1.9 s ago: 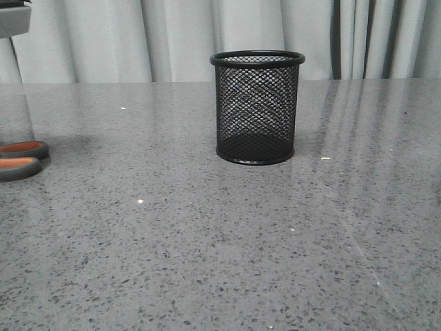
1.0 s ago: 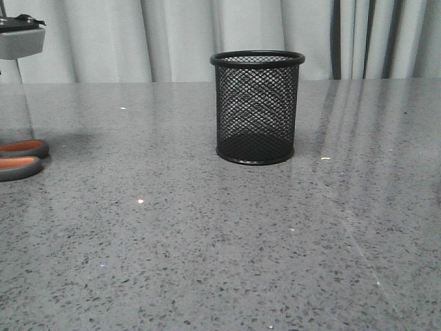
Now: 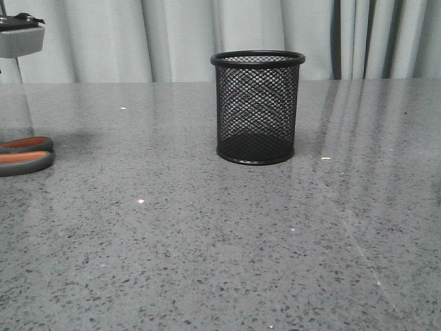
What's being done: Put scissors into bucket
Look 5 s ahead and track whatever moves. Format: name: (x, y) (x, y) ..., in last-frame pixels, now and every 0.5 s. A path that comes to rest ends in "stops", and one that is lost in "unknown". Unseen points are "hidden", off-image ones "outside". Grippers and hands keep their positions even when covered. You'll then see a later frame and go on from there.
gray and orange scissors: (23, 157) (23, 157) (27, 86) hidden hidden hidden hidden hidden hidden hidden hidden

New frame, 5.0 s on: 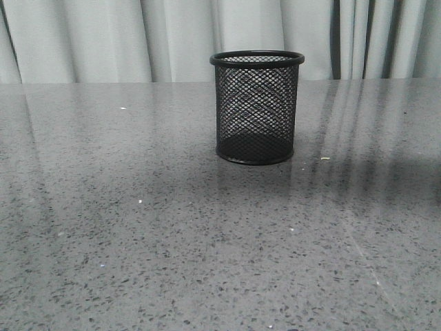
gray and orange scissors: hidden hidden hidden hidden hidden hidden (288, 18) (287, 32) (288, 44) (292, 51) (294, 52)

